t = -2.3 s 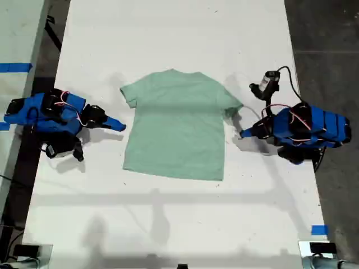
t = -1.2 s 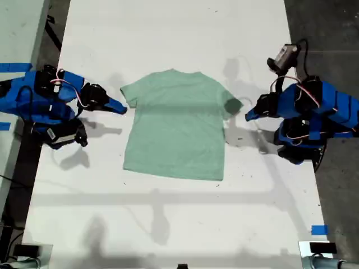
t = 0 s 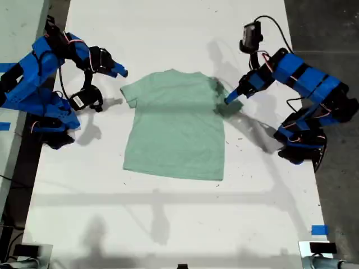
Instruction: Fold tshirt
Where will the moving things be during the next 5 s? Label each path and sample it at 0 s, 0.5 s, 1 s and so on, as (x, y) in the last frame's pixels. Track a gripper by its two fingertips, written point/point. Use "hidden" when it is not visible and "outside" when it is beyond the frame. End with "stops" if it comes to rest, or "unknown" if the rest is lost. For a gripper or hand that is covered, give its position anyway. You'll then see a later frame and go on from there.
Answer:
green t-shirt: (178, 123) (178, 123) (187, 122) (185, 124) (183, 126) (183, 126) (183, 126) (179, 123) (173, 120) (172, 122) (174, 124)
robot's left gripper: (118, 76)/(123, 75) (120, 77)/(125, 77) (119, 79)/(125, 78) (120, 79)/(125, 78) (120, 80)/(128, 80) (121, 80)/(130, 79) (131, 81)/(142, 82) (135, 90)/(147, 91) (138, 76)/(138, 76) (162, 74)/(162, 74) (182, 91)/(193, 94)
robot's right gripper: (246, 96)/(231, 100) (245, 103)/(231, 107) (245, 101)/(244, 101) (226, 87)/(226, 87) (199, 100)/(188, 105) (222, 99)/(210, 105) (238, 103)/(228, 107) (239, 107)/(232, 109) (247, 111)/(241, 113) (248, 112)/(243, 114) (246, 117)/(240, 119)

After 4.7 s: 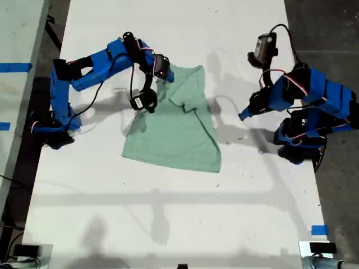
robot's left gripper: (172, 79)/(172, 79) (183, 92)/(194, 96) (149, 94)/(158, 96) (140, 124)/(148, 126) (139, 124)/(148, 126) (139, 124)/(147, 125) (138, 124)/(146, 126) (138, 124)/(146, 126) (133, 123)/(144, 125) (125, 121)/(136, 123) (129, 128)/(135, 129)
robot's right gripper: (248, 114)/(243, 115) (245, 118)/(237, 121) (237, 131)/(225, 135) (225, 140)/(213, 145) (221, 146)/(217, 147) (223, 144)/(221, 145) (221, 143)/(220, 143) (204, 141)/(204, 141) (196, 137)/(179, 142) (216, 126)/(200, 131) (217, 132)/(202, 137)

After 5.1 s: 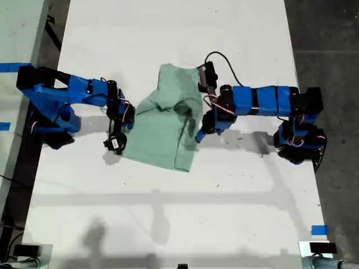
green t-shirt: (165, 122) (165, 122) (174, 120) (174, 120) (174, 120) (174, 120) (174, 120) (176, 121) (179, 129) (182, 128) (182, 112)
robot's left gripper: (128, 127)/(129, 127) (136, 128)/(137, 128) (149, 133)/(161, 137) (137, 107)/(149, 108) (120, 138)/(132, 139) (130, 152)/(142, 154) (136, 159)/(146, 162) (144, 164)/(145, 164) (148, 173)/(148, 173) (158, 154)/(158, 154) (165, 88)/(166, 88)
robot's right gripper: (217, 133)/(202, 138) (218, 134)/(203, 139) (218, 136)/(203, 142) (218, 137)/(203, 142) (220, 147)/(207, 151) (211, 154)/(196, 159) (203, 158)/(189, 163) (200, 159)/(199, 160) (205, 173)/(204, 174) (199, 151)/(198, 152) (206, 101)/(205, 102)

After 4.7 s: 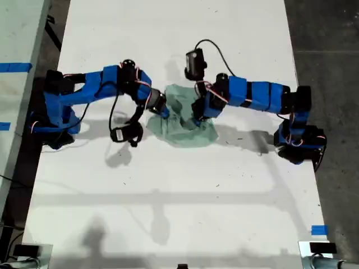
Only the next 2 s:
green t-shirt: (183, 118) (181, 108) stops
robot's left gripper: (165, 118)/(166, 118) (161, 72)/(170, 73) (122, 32)/(137, 29) (122, 112)/(122, 111) (121, 136)/(124, 134)
robot's right gripper: (199, 122)/(198, 123) (217, 89)/(204, 91) (265, 74)/(244, 71) (249, 127)/(249, 126) (243, 143)/(242, 143)

